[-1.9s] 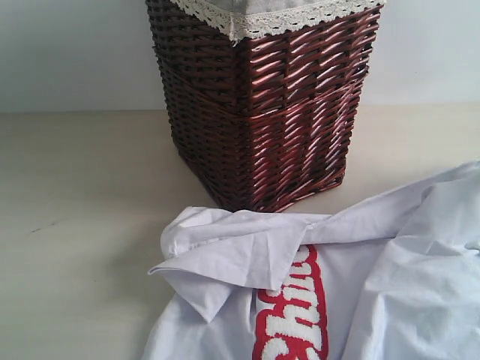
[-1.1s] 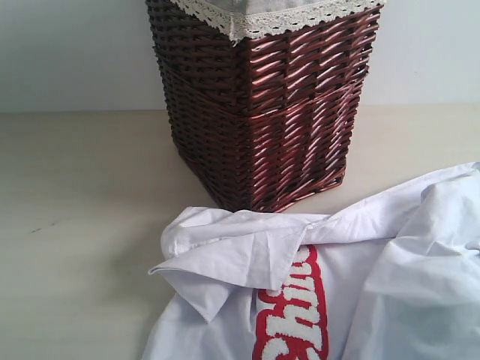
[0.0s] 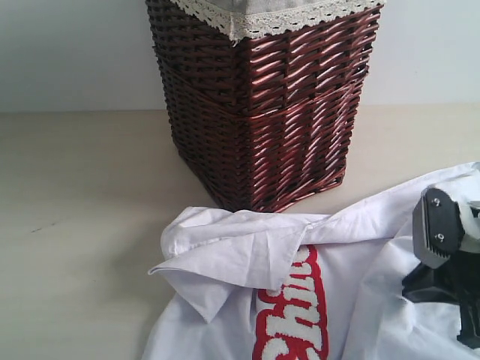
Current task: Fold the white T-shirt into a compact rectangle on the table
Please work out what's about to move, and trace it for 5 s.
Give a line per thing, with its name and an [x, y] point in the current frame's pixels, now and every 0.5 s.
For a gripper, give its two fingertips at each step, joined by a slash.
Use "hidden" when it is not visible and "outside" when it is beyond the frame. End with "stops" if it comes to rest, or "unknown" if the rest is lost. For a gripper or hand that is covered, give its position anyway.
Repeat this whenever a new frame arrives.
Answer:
white T-shirt with red lettering: [337, 283] [337, 283] [337, 283] [337, 283] [337, 283] [337, 283] [337, 283] [337, 283] [337, 276] stops
robot's right gripper: [406, 297]/[406, 286] outside outside outside outside outside outside outside [455, 236]/[455, 235] [413, 259]/[420, 232] [408, 215]/[423, 188]

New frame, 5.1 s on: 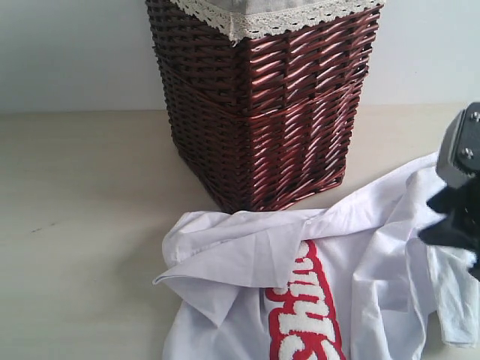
white T-shirt with red lettering: [337, 273] [337, 273] [337, 273] [337, 272] [335, 272] [333, 272] [337, 283] stops
robot's right gripper: [425, 249]/[433, 217] outside/[473, 327] [447, 324]/[452, 313] outside/[454, 331] [446, 328]/[448, 324] outside outside outside outside outside outside

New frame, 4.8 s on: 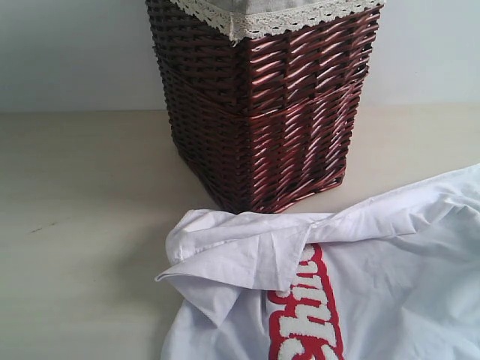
dark wicker basket: [262, 94] [262, 94] [262, 94] [262, 94] [262, 94] [262, 94] [262, 94] [262, 94] [262, 94] [264, 94] [272, 96]

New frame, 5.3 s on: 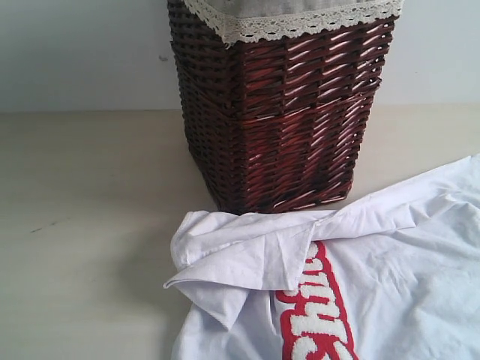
dark wicker basket: [279, 97] [278, 97] [276, 97] [282, 96] [303, 93] [333, 92] [349, 92] [350, 93] [356, 94] [365, 94] [365, 94]
robot's right gripper: outside outside outside outside outside outside outside outside [421, 96]/[421, 96] [438, 70]/[438, 70] outside

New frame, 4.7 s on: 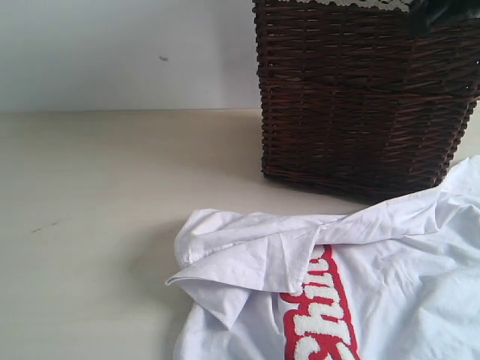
robot's left gripper: outside outside outside outside outside outside outside outside outside outside [6, 250]/[6, 251]

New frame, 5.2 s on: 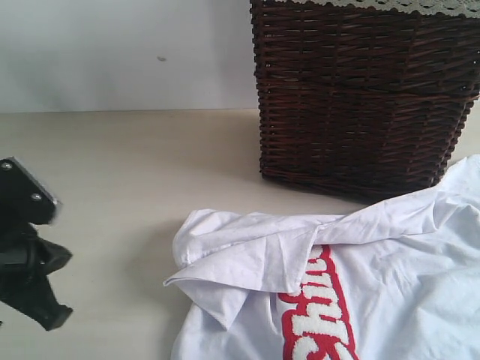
robot's left gripper: [70, 256]/[70, 257] [186, 242]/[186, 243] [192, 274]/[202, 325] [208, 288]/[207, 343] [204, 229]/[205, 277] [198, 267]/[193, 313] [168, 238]/[169, 238] [132, 281]/[133, 285] [198, 326]/[198, 327] [203, 316]/outside [228, 281]/[225, 316]

